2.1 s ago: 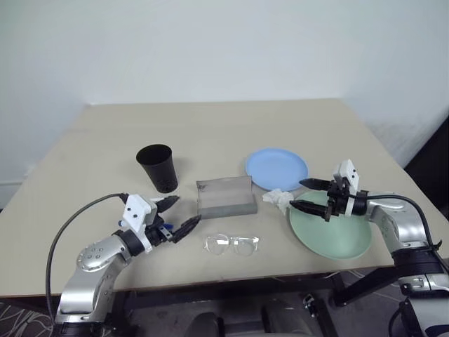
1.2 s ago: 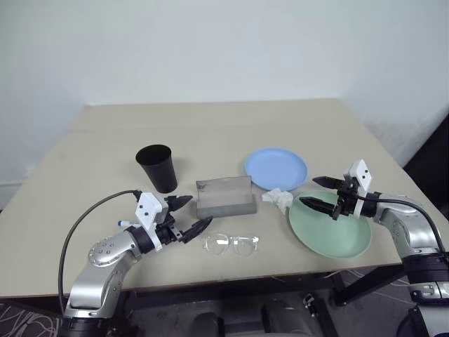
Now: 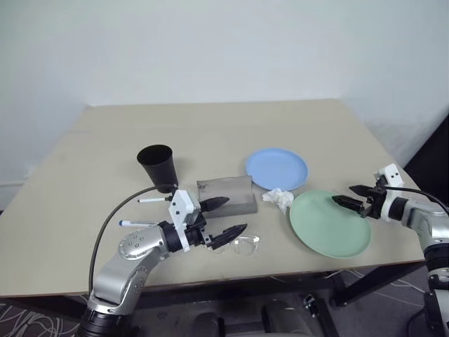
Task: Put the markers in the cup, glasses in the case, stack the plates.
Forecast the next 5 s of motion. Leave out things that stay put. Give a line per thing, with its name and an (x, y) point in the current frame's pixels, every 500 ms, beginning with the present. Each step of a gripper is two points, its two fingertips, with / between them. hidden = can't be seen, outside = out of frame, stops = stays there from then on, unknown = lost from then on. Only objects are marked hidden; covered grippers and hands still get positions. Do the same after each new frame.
green plate: (330, 224) (330, 224) (330, 224) (326, 223) (311, 207) (287, 167) (277, 161) (270, 166) stops
crumpled white tissue: (279, 199) (279, 199) (279, 199) (278, 199) (277, 198) (276, 199) (275, 199) (274, 199) (273, 199) (276, 199) (278, 186)
blue-capped marker: (146, 224) (146, 224) (146, 224) (146, 224) (145, 225) (142, 227) (140, 228) stops
black-capped marker: (159, 199) (159, 199) (159, 199) (159, 199) (157, 200) (154, 202) (152, 203) stops
left gripper: (229, 199)/(248, 225) (236, 202)/(252, 230) (238, 204)/(254, 232) (236, 204)/(253, 232) (235, 205)/(252, 232) (235, 203)/(251, 230) (230, 200)/(246, 226) (222, 197)/(239, 221) (214, 194)/(232, 218) stops
right gripper: (349, 187)/(332, 197) (356, 199)/(341, 205) (355, 208)/(343, 209) (345, 206)/(342, 205) (330, 187)/(327, 185) (312, 153)/(309, 151) (305, 148)/(301, 150) (302, 148)/(294, 157) (289, 180)/(284, 192) (283, 196)/(279, 204) (283, 180)/(279, 184)

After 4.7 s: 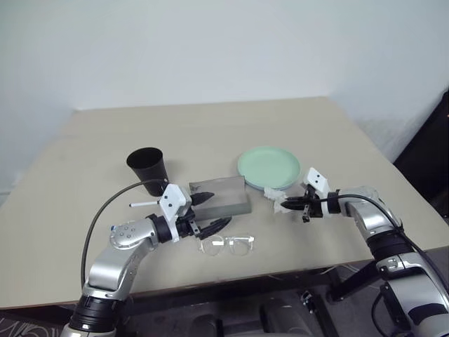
crumpled white tissue: (278, 199) (279, 176) (278, 168) stops
clear eyeglasses: (227, 245) (227, 245) (228, 244) (228, 244) (228, 244) (228, 244) (230, 243) (230, 243) (230, 221) (227, 194) (223, 184)
left gripper: (215, 194)/(232, 218) (215, 194)/(233, 218) (216, 196)/(230, 224) (223, 206)/(225, 236) (234, 219)/(227, 246) (238, 227)/(231, 248) (235, 234)/(234, 242) (235, 236)/(234, 240) (234, 216)/(233, 220) (233, 190)/(232, 194) (229, 182)/(227, 185)
right gripper: (283, 200)/(280, 204) (283, 166)/(278, 171) (281, 155)/(276, 167) (274, 172)/(270, 188) (270, 183)/(267, 201) (271, 185)/(267, 202) (271, 184)/(267, 201) (272, 183)/(267, 201) (274, 180)/(268, 197) stops

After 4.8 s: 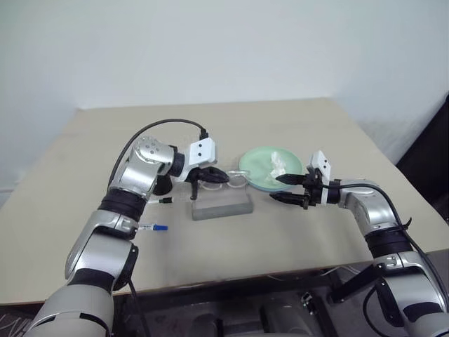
clear eyeglasses: (224, 180) (223, 190) (222, 198) (222, 198) (222, 199) (223, 200) stops
left gripper: (229, 178)/(228, 181) (227, 187)/(226, 191) (226, 195)/(225, 199) (226, 197)/(225, 200) (225, 197)/(225, 202) (225, 193)/(226, 204) (225, 189)/(227, 204) (226, 182)/(228, 197) (227, 165)/(231, 178) (229, 153)/(232, 160) (226, 162)/(228, 168)

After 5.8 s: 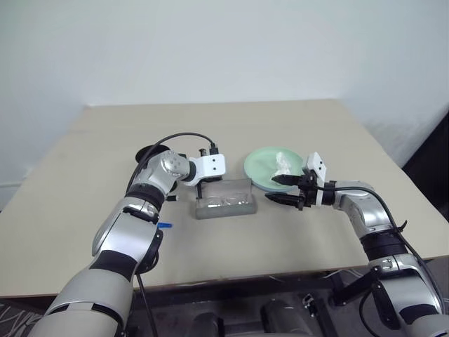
left gripper: (222, 177)/(222, 180) (221, 197)/(220, 199) (218, 197)/(217, 200) (184, 220)/(184, 223) (168, 227)/(167, 236) (157, 223)/(155, 238) (151, 225)/(146, 241) (149, 225)/(145, 242) (151, 196)/(147, 212) (151, 196)/(147, 212) (154, 204)/(148, 219)
right gripper: (272, 178)/(265, 194) (269, 180)/(263, 196) (269, 180)/(263, 196) (266, 189)/(259, 205) (260, 184)/(254, 201) (259, 184)/(253, 201) (259, 184)/(253, 201) (259, 184)/(253, 201) (260, 181)/(254, 199) stops

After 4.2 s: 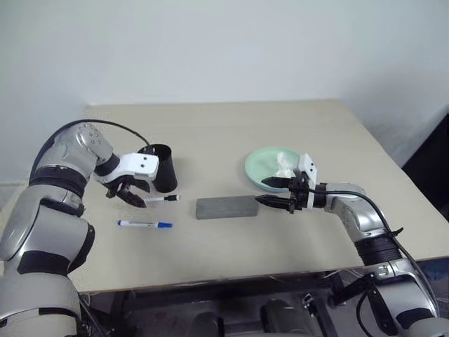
blue-capped marker: (145, 224) (146, 223) (147, 221) (148, 220) (163, 210) (178, 196) (166, 163) (154, 130) (153, 129) (165, 162) (167, 162)
left gripper: (150, 191)/(146, 207) (152, 199)/(147, 215) (155, 207)/(149, 222) (156, 214)/(151, 227) (169, 205)/(166, 215) (182, 190)/(183, 198) (167, 157)/(170, 163) (152, 124)/(158, 127) (148, 119)/(156, 121) (149, 125)/(165, 130) (167, 127)/(180, 141)

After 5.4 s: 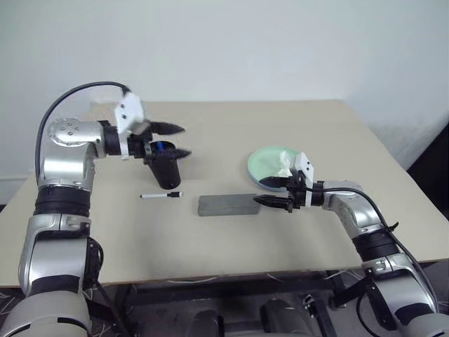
black-capped marker: (161, 196) (161, 196) (161, 196) (161, 196) (158, 196) (155, 194) (154, 195) (152, 196) (148, 198) (146, 200) (145, 201)
left gripper: (185, 130)/(192, 152) (186, 164)/(186, 185) (177, 184)/(175, 205) (177, 194)/(174, 216) (177, 199)/(170, 224) (170, 198)/(163, 219) (168, 203)/(162, 217) (166, 206)/(163, 212) (168, 197)/(161, 214) (164, 199)/(160, 217) (173, 197)/(173, 215)

